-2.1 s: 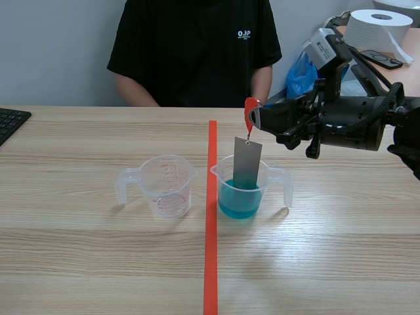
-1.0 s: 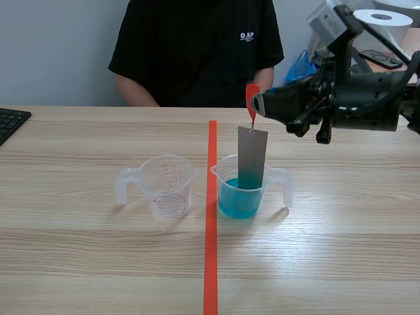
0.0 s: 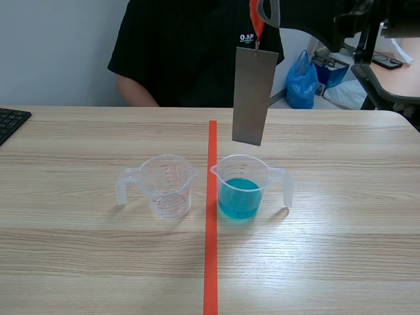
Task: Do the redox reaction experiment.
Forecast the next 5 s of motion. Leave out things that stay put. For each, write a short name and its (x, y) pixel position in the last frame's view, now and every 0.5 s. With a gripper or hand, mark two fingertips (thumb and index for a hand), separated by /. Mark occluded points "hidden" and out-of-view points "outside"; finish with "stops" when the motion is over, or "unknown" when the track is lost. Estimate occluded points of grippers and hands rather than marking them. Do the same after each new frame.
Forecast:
robot's left gripper: outside outside outside (62, 183)/(62, 183) (158, 157)/(158, 157) (180, 163)/(180, 163) (202, 152)/(202, 152) (213, 149)/(213, 149) (213, 144)/(213, 144) stops

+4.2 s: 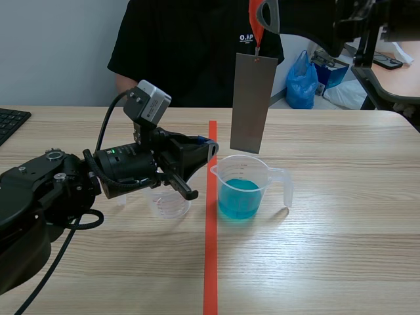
metal strip with red clip: (253, 90) (253, 90) (253, 90) (253, 90) (245, 92) (228, 92) (172, 86) (154, 90) (154, 102) (159, 125) (167, 146)
robot's left gripper: (213, 144)/(213, 144) (212, 144)/(212, 144) (195, 150)/(195, 150) (66, 189)/(66, 189) outside outside outside outside outside stops
robot's right gripper: (265, 13)/(266, 13) (265, 13)/(266, 13) (265, 13)/(266, 13) (265, 13)/(266, 13) (265, 13)/(266, 13) (234, 14)/(235, 13) (162, 11)/(163, 10) (131, 12)/(133, 11) (141, 36)/(143, 35) (143, 70)/(145, 69) (163, 101)/(164, 100)

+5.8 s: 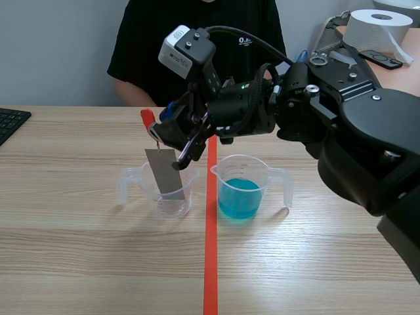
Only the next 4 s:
metal strip with red clip: (163, 163) (151, 184) stops
human hand: outside outside outside outside outside outside outside (39, 122)/(22, 125) (29, 124)/(10, 130)
robot's left gripper: outside outside outside outside outside outside/(24, 305) outside/(21, 264) outside/(23, 270) outside/(22, 269)
robot's right gripper: (153, 131)/(162, 119) (95, 170)/(132, 128) (86, 138)/(133, 101) (182, 160)/(225, 117) (260, 208)/(300, 154) (285, 244)/(333, 172) (294, 247)/(344, 177) (295, 251)/(345, 178) (298, 255)/(346, 183)

